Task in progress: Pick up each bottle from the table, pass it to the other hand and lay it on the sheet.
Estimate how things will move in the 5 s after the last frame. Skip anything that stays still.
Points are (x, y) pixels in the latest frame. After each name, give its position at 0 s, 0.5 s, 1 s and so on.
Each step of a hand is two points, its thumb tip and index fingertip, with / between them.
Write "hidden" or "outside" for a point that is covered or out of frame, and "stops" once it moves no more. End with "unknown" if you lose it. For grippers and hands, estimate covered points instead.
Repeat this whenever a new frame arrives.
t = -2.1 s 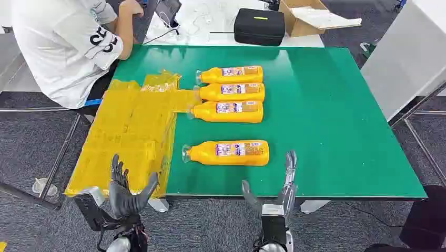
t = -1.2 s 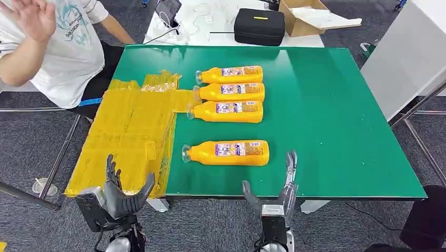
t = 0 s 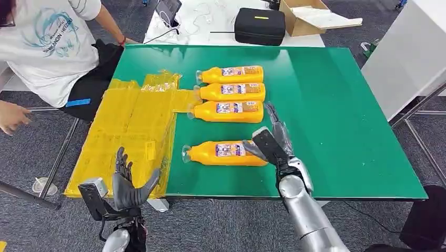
orange detergent bottle: (228, 152) (228, 152) (228, 152) (228, 152) (228, 152) (228, 152) (220, 131) (205, 125) (190, 139) (175, 154) (171, 160)
left robot hand: (157, 169)/(121, 147) (161, 168)/(127, 146) (164, 168)/(131, 145) (165, 167)/(133, 145) (167, 167)/(135, 145) (168, 167)/(136, 146) (163, 168)/(128, 147) (166, 167)/(134, 142) (178, 164)/(151, 133) (190, 161)/(169, 124) (183, 162)/(167, 126)
right robot hand: (244, 143)/(267, 102) (233, 153)/(238, 114) (231, 160)/(225, 123) (238, 163)/(229, 128) (238, 170)/(227, 134) (239, 168)/(230, 137) (230, 151)/(234, 119) (215, 150)/(225, 115) (200, 165)/(208, 129) (185, 180)/(190, 143) (178, 185)/(183, 150)
human hand on the left: (31, 111)/(31, 122) (19, 115)/(17, 122) (24, 112)/(18, 120) (63, 81)/(59, 91) (102, 42)/(107, 50) (120, 17)/(124, 23) outside outside outside (145, 13)/(149, 17) (144, 15)/(150, 23)
human hand on the right: (127, 43)/(139, 43) (125, 46)/(140, 43) (115, 46)/(129, 43) (102, 45)/(111, 45) outside outside outside outside outside outside (151, 3)/(157, 2)

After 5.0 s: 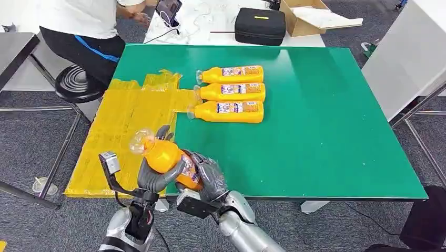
orange detergent bottle: (171, 160) (171, 161) (168, 157) (129, 132) (123, 129) (126, 131) (128, 135) (130, 143) (130, 148) stops
orange detergent bottle: (227, 111) (227, 111) (227, 111) (227, 111) (227, 111) (227, 111) (227, 111) (227, 111) (227, 111) (227, 111) (233, 147)
clear drink bottle: hidden (113, 6) (97, 17) (98, 12) (97, 16) (94, 22) (92, 26) (86, 21) (88, 13) stops
left robot hand: (183, 162)/(167, 126) (182, 161)/(172, 137) (178, 155)/(168, 132) (142, 124)/(121, 106) (138, 126)/(125, 108) (142, 137)/(141, 116) (145, 147)/(155, 124) (146, 156)/(155, 132) (153, 163)/(160, 128) (153, 169)/(164, 133) (163, 164)/(162, 124)
right robot hand: (178, 185)/(183, 150) (178, 185)/(183, 151) (174, 184)/(190, 134) (206, 163)/(212, 111) (200, 161)/(211, 106) (184, 165)/(205, 105) (171, 169)/(198, 106) (168, 173)/(191, 111) (166, 176)/(189, 113) (166, 175)/(188, 116) (166, 178)/(187, 120)
human hand on the left: (144, 15)/(150, 23) (120, 6)/(125, 8) (93, 15)/(105, 15) (92, 12)/(106, 9) (92, 18)/(106, 15) (93, 27)/(105, 23) (91, 32)/(103, 29) (78, 25)/(96, 23) (79, 12)/(100, 19) (201, 111)/(195, 121) (196, 139)/(197, 155)
human hand on the right: (151, 3)/(157, 2) (121, 46)/(125, 49) (121, 44)/(125, 47) (105, 10)/(113, 8) (96, 7)/(106, 5) (90, 12)/(101, 11) (84, 16)/(97, 15) (81, 14)/(95, 11) (85, 10)/(100, 9) stops

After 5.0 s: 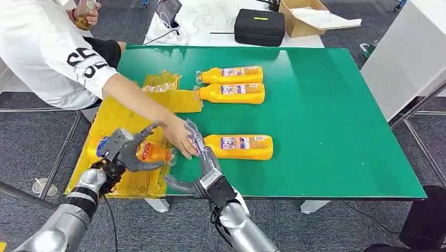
orange detergent bottle: (130, 151) (130, 151) (126, 153) (130, 79) (132, 77) stops
orange detergent bottle: (233, 147) (234, 151) (234, 151) (234, 151) (234, 151) (232, 152) (222, 137) (222, 112) (217, 124) (181, 143) (163, 140)
clear drink bottle: (86, 14) (85, 15) (83, 15) (75, 15) (66, 11) hidden hidden hidden hidden hidden hidden
left robot hand: (163, 164)/(162, 124) (119, 121)/(74, 94) (120, 129)/(73, 103) (127, 132)/(83, 107) (132, 132)/(91, 107) (136, 132)/(97, 107) (143, 135)/(107, 108) (160, 143)/(133, 110) (180, 150)/(161, 113) (188, 151)/(170, 112) (179, 143)/(161, 105)
right robot hand: (166, 178)/(187, 120) (201, 172)/(211, 126) (222, 159)/(229, 118) (229, 164)/(229, 125) (243, 166)/(235, 130) (246, 166)/(237, 135) (236, 156)/(237, 127) (230, 141)/(248, 109) (221, 153)/(236, 118) (190, 171)/(199, 136) (185, 168)/(194, 133)
human hand on the left: (196, 139)/(197, 155) (201, 141)/(199, 150) (110, 139)/(105, 149) (119, 76)/(117, 85) (73, 29)/(92, 29) (51, 6)/(73, 3) (46, 1)/(64, 0) outside outside outside outside
human hand on the right: (88, 10)/(100, 6) (87, 10)/(99, 8) (85, 9)/(98, 7) (77, 10)/(91, 7) (68, 7)/(81, 3) outside outside outside outside outside outside

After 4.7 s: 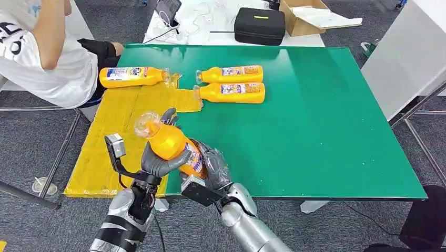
orange detergent bottle: (174, 146) (156, 135) (138, 124) (121, 113) (123, 123) (125, 133) (128, 143) (130, 146) (133, 150) stops
orange detergent bottle: (231, 93) (231, 93) (231, 93) (231, 93) (231, 93) (231, 93) (231, 93) (238, 110) (245, 127) (245, 141) (244, 155)
clear drink bottle: hidden hidden hidden (63, 10) (62, 11) (61, 13) (60, 14) (78, 17) (95, 19) stops
left robot hand: (189, 152)/(173, 109) (172, 137)/(154, 102) (155, 122)/(134, 96) (139, 107)/(115, 89) (140, 123)/(126, 102) (141, 138)/(136, 116) (142, 153)/(147, 129) (153, 158)/(154, 129) (164, 164)/(162, 129) (139, 145)/(117, 119) (114, 127)/(72, 109)
right robot hand: (183, 174)/(191, 140) (187, 165)/(197, 128) (190, 155)/(203, 116) (194, 145)/(208, 104) (201, 144)/(209, 101) (207, 143)/(210, 97) (214, 142)/(210, 94) (211, 142)/(206, 97) (208, 143)/(202, 100) (212, 152)/(214, 113) (215, 162)/(226, 126)
human hand on the left: outside outside outside (54, 14)/(72, 11) (53, 16)/(71, 14) (53, 17)/(69, 16) (53, 19)/(68, 19) (131, 68)/(139, 76) (209, 117)/(210, 132) (152, 69)/(158, 73) (94, 21)/(106, 14)
human hand on the right: outside outside outside (66, 3)/(75, 2) (65, 4)/(71, 2) (65, 5)/(67, 2) (64, 6)/(63, 1) (78, 6)/(82, 4) (93, 6)/(102, 7) (94, 5)/(103, 7) (96, 4)/(104, 8)

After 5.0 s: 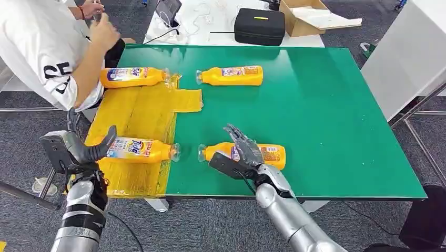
orange detergent bottle: (133, 150) (133, 150) (133, 150) (133, 150) (133, 150) (133, 150) (133, 147) (133, 124) (132, 92) stops
orange detergent bottle: (244, 155) (244, 154) (244, 152) (245, 150) (234, 136) (239, 123) (217, 132) (189, 142) (174, 147) (174, 148) (172, 143)
left robot hand: (114, 127)/(72, 109) (117, 131)/(76, 110) (123, 133)/(84, 113) (129, 135)/(92, 116) (132, 137)/(96, 118) (161, 145)/(142, 114) (182, 154)/(164, 121) (191, 157)/(175, 122) (187, 154)/(177, 118) (186, 149)/(180, 129) (186, 145)/(177, 124)
right robot hand: (215, 162)/(226, 126) (230, 169)/(235, 131) (239, 168)/(238, 134) (246, 166)/(240, 136) (237, 155)/(239, 126) (240, 143)/(252, 114) (220, 152)/(231, 122) (195, 165)/(202, 132) (179, 171)/(185, 137) (178, 173)/(187, 138) (171, 176)/(190, 134)
human hand on the left: (94, 21)/(106, 14) (96, 33)/(109, 28) (102, 34)/(112, 33) (111, 38)/(117, 41) (118, 43)/(122, 48) (117, 43)/(122, 48) (118, 94)/(116, 107) (118, 113)/(114, 129) (111, 72)/(120, 86) (148, 31)/(153, 38) (218, 66)/(215, 75)
human hand on the right: (96, 4)/(104, 8) (94, 6)/(102, 7) (109, 25)/(115, 25) (124, 43)/(131, 43) (126, 42)/(133, 42) (127, 42)/(134, 42) (121, 42)/(128, 44) (118, 42)/(124, 46) (118, 43)/(124, 48) outside outside

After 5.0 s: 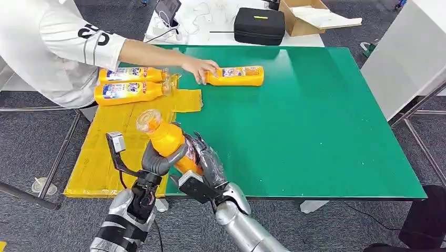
orange detergent bottle: (172, 143) (135, 127) (114, 114) (123, 131) (129, 144) (132, 149) stops
orange detergent bottle: (231, 76) (231, 76) (231, 76) (231, 76) (231, 76) (231, 77) (231, 78) (237, 82) (241, 114) (238, 154) (240, 157)
left robot hand: (186, 145)/(177, 124) (148, 120)/(127, 106) (131, 111)/(105, 93) (139, 138)/(133, 116) (145, 157)/(152, 132) (149, 163)/(156, 136) (159, 162)/(160, 128) (144, 141)/(129, 119) (116, 131)/(78, 120) (115, 142)/(70, 132) (119, 143)/(75, 132)
right robot hand: (171, 176)/(190, 134) (207, 150)/(221, 104) (218, 148)/(229, 95) (215, 147)/(220, 92) (210, 147)/(211, 92) (205, 148)/(203, 95) (202, 147)/(199, 99) (208, 143)/(219, 99) (225, 142)/(256, 104) (234, 156)/(257, 119) (229, 167)/(243, 129)
human hand on the left: (218, 66)/(215, 75) (218, 66)/(216, 75) (218, 66)/(217, 76) (218, 66)/(217, 76) (217, 66)/(216, 77) (217, 67)/(216, 77) (218, 68)/(217, 78) (222, 74)/(221, 86) (224, 107)/(224, 120) (220, 142)/(217, 155) (221, 144)/(217, 156)

